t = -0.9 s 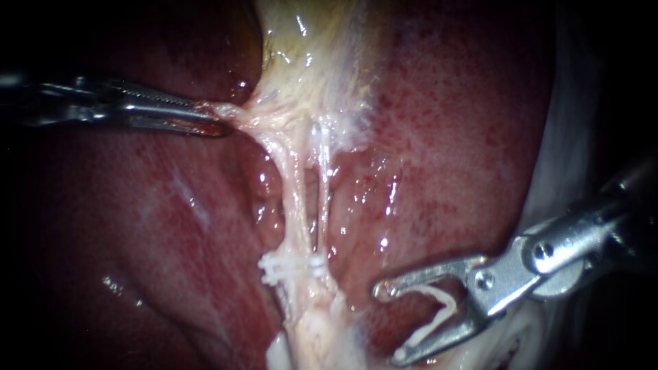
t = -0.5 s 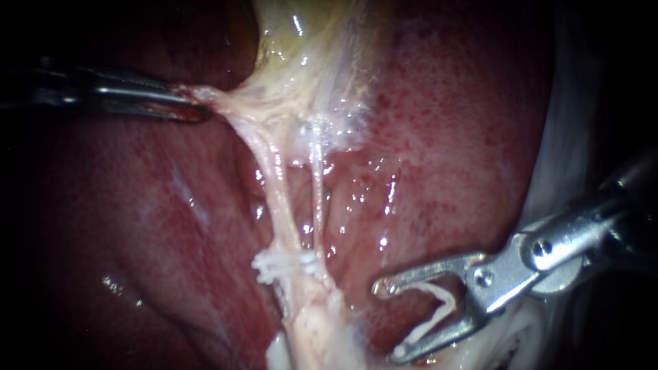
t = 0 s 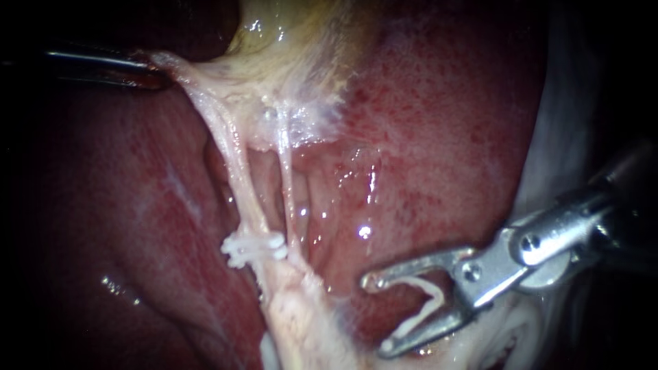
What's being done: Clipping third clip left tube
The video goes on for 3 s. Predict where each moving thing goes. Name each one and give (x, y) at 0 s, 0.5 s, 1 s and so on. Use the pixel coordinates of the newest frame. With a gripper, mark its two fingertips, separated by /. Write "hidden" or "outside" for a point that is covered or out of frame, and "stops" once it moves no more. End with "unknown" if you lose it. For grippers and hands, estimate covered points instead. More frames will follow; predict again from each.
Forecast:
white surgical clip: (413, 304) (342, 234) (317, 201) (293, 195) (263, 201) (236, 202) (233, 196)
right gripper: (365, 282)/(383, 349) (302, 212)/(302, 270) (282, 182)/(275, 234) (265, 176)/(252, 224) (242, 181)/(221, 233) (204, 186)/(191, 230) (200, 179)/(185, 223)

